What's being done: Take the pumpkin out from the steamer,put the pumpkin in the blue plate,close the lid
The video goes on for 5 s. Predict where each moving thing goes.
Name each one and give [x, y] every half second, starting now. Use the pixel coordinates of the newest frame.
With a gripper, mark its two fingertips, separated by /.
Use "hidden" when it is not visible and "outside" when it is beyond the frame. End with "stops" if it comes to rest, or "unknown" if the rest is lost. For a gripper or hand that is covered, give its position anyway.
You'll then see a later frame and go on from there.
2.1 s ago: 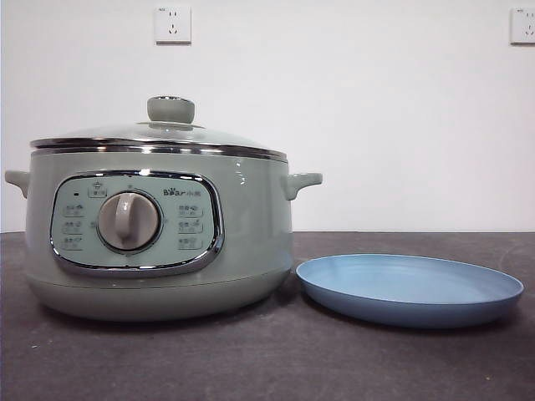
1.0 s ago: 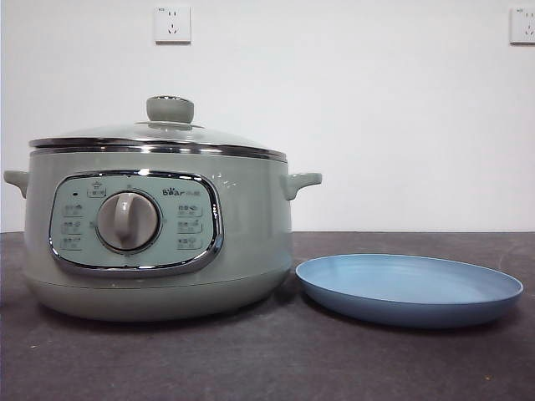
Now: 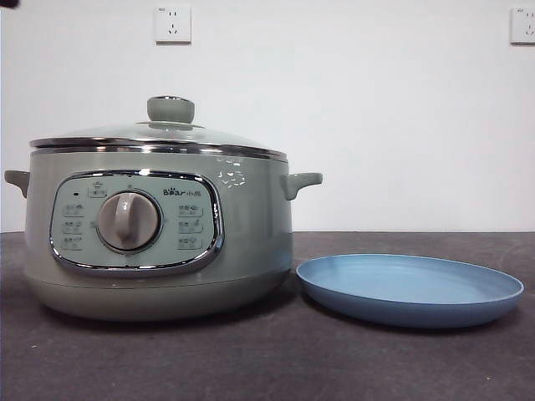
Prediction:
glass lid with knob: [160, 131] [160, 131] [160, 131] [160, 131] [160, 131] [160, 131] [161, 132] [157, 102] [147, 35] hidden [4, 0]
left gripper: [16, 6]/[18, 3] [38, 18]/[41, 13] [63, 23]/[67, 19] [126, 54]/[157, 36] [153, 97]/[196, 81] [156, 122]/[200, 111] [157, 125]/[195, 116] [155, 90]/[185, 84] [141, 13]/[168, 10] outside outside
right gripper: outside [471, 3]/[492, 21] [469, 1]/[516, 44] [465, 0]/[523, 52] [460, 1]/[526, 55] [458, 2]/[528, 58] [458, 3]/[530, 59] [458, 2]/[528, 57] [436, 3]/[501, 57] [351, 15]/[411, 75] [217, 47]/[284, 94]

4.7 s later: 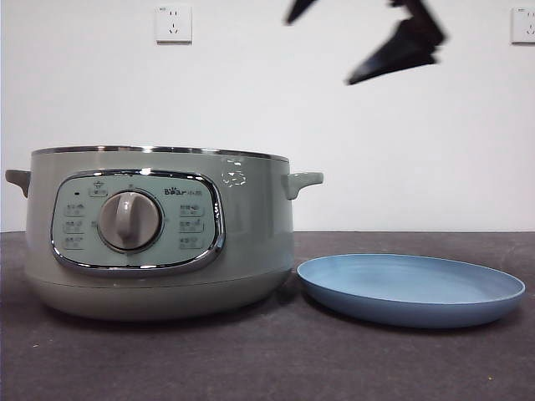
glass lid with knob: hidden [4, 0] [4, 0] [8, 0] [32, 0] [46, 0] [50, 0] [52, 0] [64, 9] [100, 51] [162, 117]
orange pumpkin: hidden hidden hidden [183, 170] [377, 92] [430, 137] [409, 226] [409, 263] [411, 268] stops
left gripper: outside outside outside outside outside outside outside outside outside [99, 41]/[135, 36] [161, 102]/[191, 96]
right gripper: [288, 23]/[348, 82] [155, 70]/[230, 106] [132, 180]/[213, 194] [143, 172]/[206, 171] [338, 97]/[402, 72] [391, 137]/[461, 118] [370, 220]/[440, 212] [365, 255]/[439, 247] [367, 193]/[449, 197] [389, 28]/[472, 52] outside

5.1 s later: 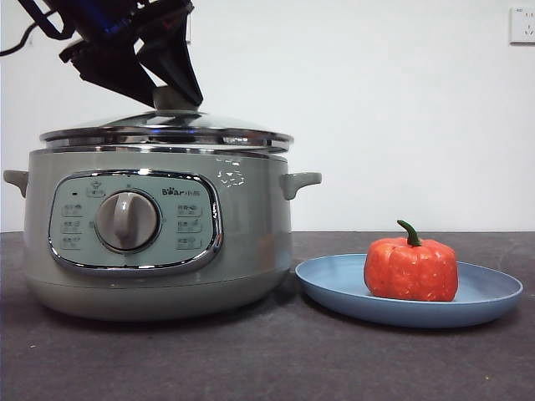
glass lid with knob: [169, 124] [160, 133] stops
left gripper: [170, 111]/[199, 104] [159, 124]/[193, 118] [152, 122]/[197, 112] [117, 51]/[134, 46] [76, 38]/[80, 32] [58, 37]/[62, 31] [30, 3]/[34, 0] outside outside outside outside

